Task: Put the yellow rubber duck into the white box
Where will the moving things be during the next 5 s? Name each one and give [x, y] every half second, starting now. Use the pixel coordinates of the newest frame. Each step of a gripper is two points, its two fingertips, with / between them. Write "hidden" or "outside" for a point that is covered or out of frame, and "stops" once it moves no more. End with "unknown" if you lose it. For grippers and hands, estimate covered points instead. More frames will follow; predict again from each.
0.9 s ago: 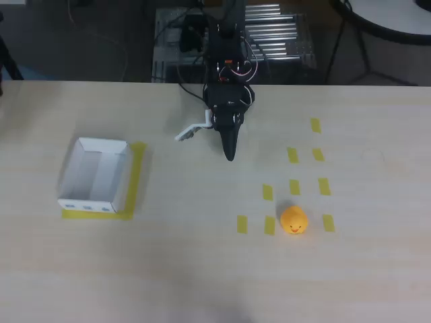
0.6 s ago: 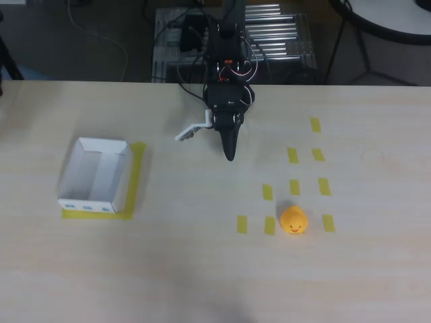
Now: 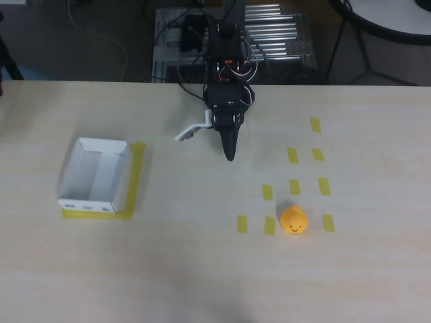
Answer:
gripper: [231, 161]/[231, 161] [231, 161]/[231, 161] [231, 161]/[231, 161] [231, 161]/[231, 161] [231, 161]/[231, 161] [228, 159]/[228, 159] [224, 139]/[224, 139] [240, 167]/[274, 194] [271, 195]/[311, 226] [278, 210]/[311, 237] [280, 214]/[300, 230]

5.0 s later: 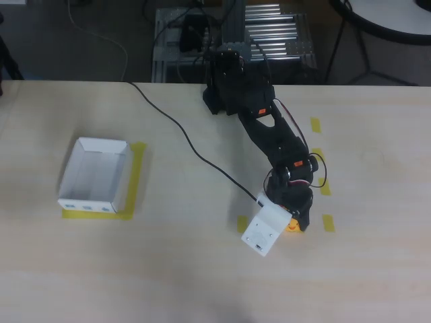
yellow rubber duck: [292, 219] [243, 177] [147, 99] [69, 149] [72, 162] [95, 164] [92, 170] [90, 173] stops
gripper: [280, 214]/[300, 230] [281, 216]/[288, 222] [142, 113]/[138, 110] [70, 155]/[63, 155] [72, 166]/[66, 168] [96, 166]/[91, 170] [94, 167]/[84, 177] [95, 167]/[77, 183] [121, 112]/[120, 111] [220, 145]/[220, 145] [227, 161]/[227, 161]

